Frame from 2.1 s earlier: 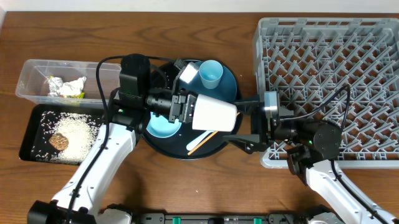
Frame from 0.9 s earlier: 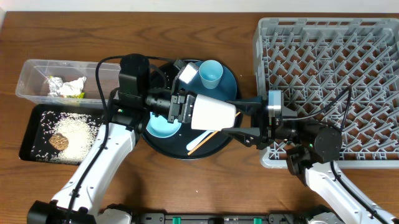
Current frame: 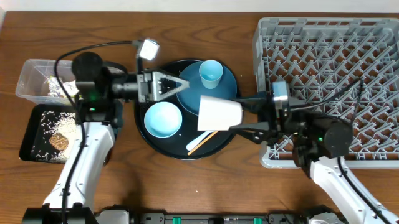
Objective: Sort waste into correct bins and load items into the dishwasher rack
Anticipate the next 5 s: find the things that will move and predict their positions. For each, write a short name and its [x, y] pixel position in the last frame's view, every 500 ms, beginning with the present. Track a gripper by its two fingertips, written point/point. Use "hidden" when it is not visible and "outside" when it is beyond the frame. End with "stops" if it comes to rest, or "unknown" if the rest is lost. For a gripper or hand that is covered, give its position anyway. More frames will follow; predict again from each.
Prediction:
pale pink cup: [219, 114] [252, 93] [281, 78] [301, 68] [307, 64] [311, 62] [311, 62] [290, 59] [295, 78] [308, 103] [287, 110]
robot's left gripper: [190, 79]/[190, 80] [183, 76]/[183, 76] [184, 82]/[184, 82] [184, 90]/[185, 91] [178, 86]/[185, 89] stops
robot's right gripper: [231, 124]/[230, 105] [263, 100]/[264, 89] [296, 84]/[297, 77] [323, 71]/[324, 62] [324, 70]/[324, 62] [324, 70]/[324, 62] [324, 69]/[324, 62] [296, 59]/[298, 59] [318, 90]/[335, 92] [310, 100]/[328, 101] [285, 104]/[303, 103]

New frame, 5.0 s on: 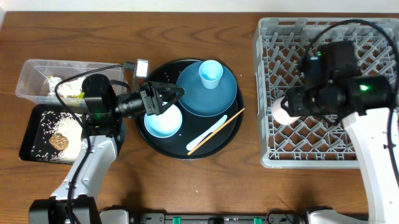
pale pink cup: [287, 110] [294, 120] [304, 123] [365, 134] [383, 129] [386, 126] [387, 125] [390, 124] [395, 126] stops
robot's right gripper: [285, 104]/[303, 103] [291, 112]/[309, 111] [302, 114]/[320, 114] [369, 122]/[387, 132] [397, 116]/outside [395, 114]/outside [396, 115]/outside outside outside stops

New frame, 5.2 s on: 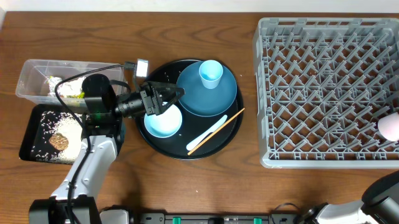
robot's right gripper: outside [398, 108]/outside [398, 110]/outside outside outside outside outside outside outside [356, 89]/[378, 106] [309, 105]/[331, 118]

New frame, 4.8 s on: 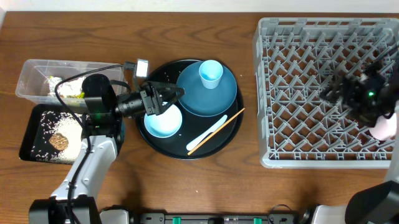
light blue cup: [211, 74] [211, 74] [211, 74] [211, 74] [211, 74] [211, 74] [211, 74] [210, 76] [212, 77] [209, 66] [228, 91]
robot's left gripper: [177, 84]/[185, 89] [177, 84]/[185, 89] [173, 79]/[183, 83] [175, 80]/[184, 80] [182, 97]/[205, 89] [177, 75]/[205, 69] [187, 78]/[210, 71] [193, 80]/[209, 75] [201, 78]/[202, 78] [194, 61]/[195, 61] [220, 89]/[220, 89]
robot's right gripper: [319, 97]/[345, 114] [295, 113]/[318, 123] [295, 119]/[317, 128] [294, 121]/[316, 130] [294, 120]/[315, 130] [293, 120]/[315, 129] [293, 120]/[315, 129] [293, 120]/[315, 130] [294, 121]/[314, 129] [281, 114]/[295, 119] [269, 108]/[271, 101]

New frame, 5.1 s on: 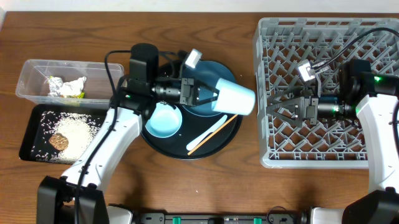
light blue cup: [233, 98] [236, 97] [239, 97] [243, 99] [243, 99] [242, 99] [242, 98] [256, 90] [286, 93] [320, 105] [351, 120]
robot's left gripper: [225, 93]/[225, 93] [228, 93]/[229, 93] [231, 89]/[231, 89] [235, 93]/[235, 93] [236, 93]/[236, 93] [235, 92]/[236, 92] [224, 82]/[225, 82] [192, 71]/[193, 71] [180, 90]/[184, 88] [163, 98]/[183, 89] [162, 98]/[183, 89]
robot's right gripper: [267, 108]/[269, 99] [257, 114]/[255, 98] [254, 115]/[250, 96] [252, 113]/[249, 97] [251, 111]/[249, 97] [251, 110]/[249, 97] [251, 110]/[249, 97] [262, 98]/[263, 89] [289, 98]/[302, 101] [320, 111]/[338, 118] [356, 121]/[374, 132]

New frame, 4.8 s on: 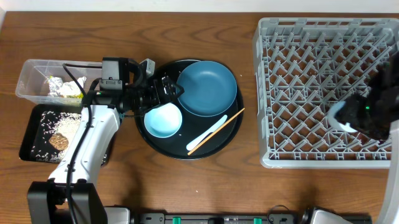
light blue cup: [343, 117] [362, 125] [365, 125] [360, 125] [356, 125] [356, 125] [358, 125] [357, 125] [355, 126] stops
robot's right gripper: [341, 117]/[359, 126] [359, 121]/[376, 132] [364, 120]/[380, 131] [361, 118]/[376, 130] [355, 121]/[369, 132] [355, 121]/[369, 132] [357, 120]/[371, 132] [349, 119]/[372, 137] [348, 103]/[376, 125] [319, 97]/[342, 115] [323, 102]/[350, 119]

